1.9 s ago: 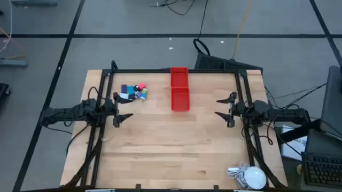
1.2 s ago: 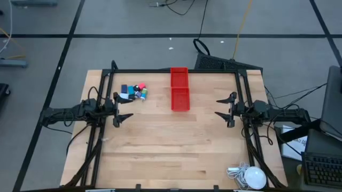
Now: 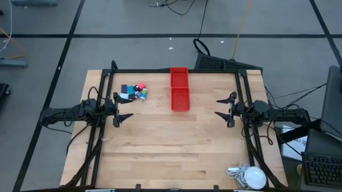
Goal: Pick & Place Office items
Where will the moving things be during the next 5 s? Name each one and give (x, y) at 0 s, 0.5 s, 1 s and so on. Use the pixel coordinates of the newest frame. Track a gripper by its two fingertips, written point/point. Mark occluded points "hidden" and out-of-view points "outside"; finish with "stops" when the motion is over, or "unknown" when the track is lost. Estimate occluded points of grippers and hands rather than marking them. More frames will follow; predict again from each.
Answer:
robot's left gripper: (133, 102)/(134, 114) (133, 102)/(134, 114) (133, 102)/(134, 114) (132, 100)/(133, 113) (131, 98)/(130, 108) (130, 94)/(130, 100) (126, 92)/(132, 93) (131, 86)/(140, 88) (138, 78)/(146, 83) (136, 82)/(144, 88) (138, 81)/(146, 87)

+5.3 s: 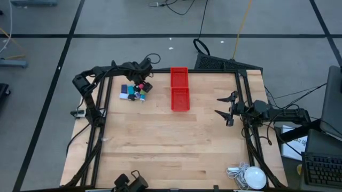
pink ink bottle: (141, 86) (140, 86) (138, 86) (138, 86) (141, 83) (160, 73) (178, 74) (178, 69) (176, 65) (174, 62) (177, 68)
robot's left gripper: (138, 81)/(146, 88) (141, 82)/(146, 85) (139, 84)/(143, 87) (140, 86)/(143, 88) (143, 83)/(146, 86) (162, 70)/(164, 74) (180, 75)/(182, 79) (180, 68)/(182, 72) (176, 61)/(178, 65) (176, 63)/(178, 67) (179, 68)/(181, 73)

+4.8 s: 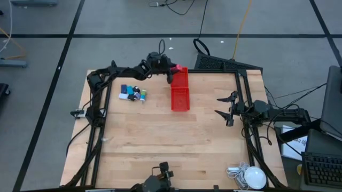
pink ink bottle: (177, 68) (177, 67) (176, 67) (178, 70) (180, 73) (181, 75) stops
robot's left gripper: (179, 66)/(180, 70) (179, 68)/(180, 71) (176, 67)/(178, 70) (176, 73)/(178, 76) (176, 72)/(178, 76) (162, 72)/(165, 76) (137, 89)/(141, 93) (128, 95)/(130, 100) (130, 96)/(131, 102) (129, 92)/(130, 98) (129, 86)/(130, 91)

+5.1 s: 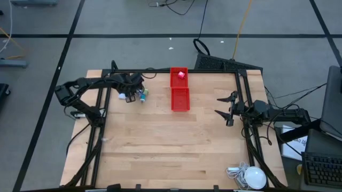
purple ink bottle: (140, 93) (145, 95) (148, 96) (148, 96) hidden (149, 96) (148, 96) (148, 96) (151, 97) (165, 104) (167, 106)
teal ink bottle: (143, 98) (143, 100) (144, 100) (145, 101) (146, 101) stops
robot's left gripper: (129, 85)/(131, 91) (136, 91)/(136, 97) (132, 97)/(132, 102) (142, 88)/(141, 94) (142, 93)/(140, 99) (137, 94)/(138, 101) (135, 96)/(135, 102) (138, 95)/(139, 101) (138, 95)/(139, 99) (151, 94)/(152, 98) (154, 100)/(156, 104)

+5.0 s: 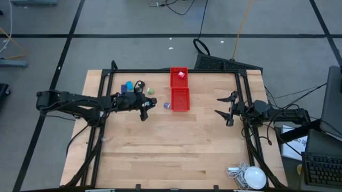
black ink bottle: (153, 101) (156, 105) (160, 109) (167, 111) (174, 112) (177, 112) (178, 112) (178, 113) (177, 108) (176, 99) (178, 78)
robot's left gripper: (154, 100)/(156, 104) (157, 102)/(159, 107) (162, 107)/(163, 112) (168, 110)/(169, 114) (175, 110)/(176, 115) (176, 110)/(177, 115) (177, 110)/(178, 115) (179, 112)/(179, 116) (176, 105)/(177, 116) (169, 97)/(170, 110) (161, 88)/(164, 100)
robot's right gripper: (215, 111)/(216, 102) (215, 111)/(217, 101) (219, 106)/(219, 98) (221, 97)/(223, 90) (199, 110)/(200, 100) (179, 118)/(179, 108) (176, 117)/(177, 107) (177, 114)/(177, 109) (177, 109)/(177, 104) (175, 99)/(176, 94) (177, 78)/(179, 74)

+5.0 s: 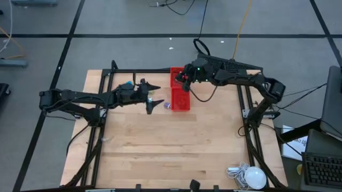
black ink bottle: (178, 78) (181, 82) (182, 83) stops
robot's left gripper: (161, 88)/(164, 100) (161, 88)/(164, 100) (161, 88)/(165, 101) (161, 88)/(165, 101) (161, 88)/(165, 100) (162, 100)/(164, 112) (165, 102)/(167, 112) (167, 101)/(167, 111) (167, 103)/(167, 109) (168, 104)/(168, 108) (164, 99)/(165, 102)
robot's right gripper: (177, 78)/(179, 74) (180, 82)/(181, 79) (183, 82)/(185, 79) (184, 84)/(186, 81) (181, 84)/(184, 78) (186, 92)/(187, 83) (189, 101)/(190, 91) stops

